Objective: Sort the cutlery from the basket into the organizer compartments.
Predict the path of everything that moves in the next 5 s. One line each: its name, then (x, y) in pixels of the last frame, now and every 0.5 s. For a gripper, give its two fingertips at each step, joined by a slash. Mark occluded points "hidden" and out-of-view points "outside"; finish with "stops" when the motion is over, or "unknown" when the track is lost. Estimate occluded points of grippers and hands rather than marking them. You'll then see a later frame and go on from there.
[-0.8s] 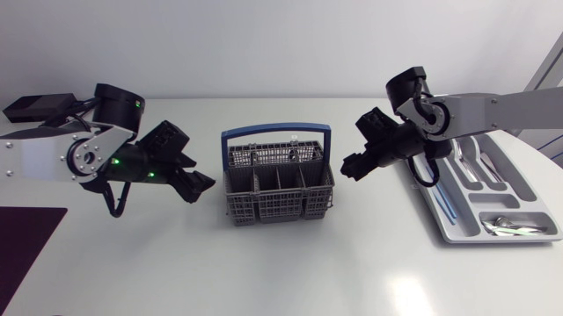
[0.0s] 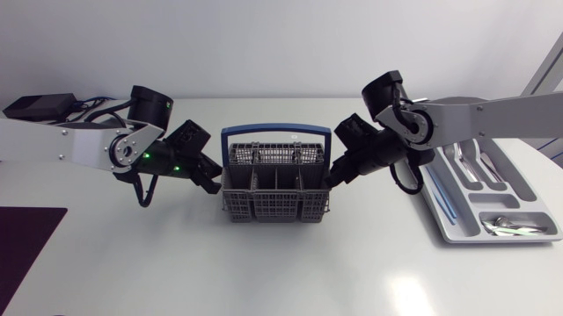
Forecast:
robot's left gripper: (223, 174)/(228, 179) (228, 177)/(232, 182) (225, 182)/(230, 187) (220, 180)/(225, 185) (220, 176)/(225, 181) (216, 169)/(222, 173) (195, 150)/(201, 155) (146, 133)/(154, 138) (119, 134)/(128, 139) (81, 130)/(125, 147) (66, 153)/(115, 166)
robot's right gripper: (329, 177)/(329, 177) (334, 183)/(334, 183) (332, 177)/(332, 177) (326, 180)/(326, 180) (327, 179)/(327, 179) (335, 168)/(335, 168) (354, 172)/(378, 159) (383, 164)/(417, 146) (429, 143)/(479, 127) (458, 147)/(516, 133) (462, 166)/(522, 158)

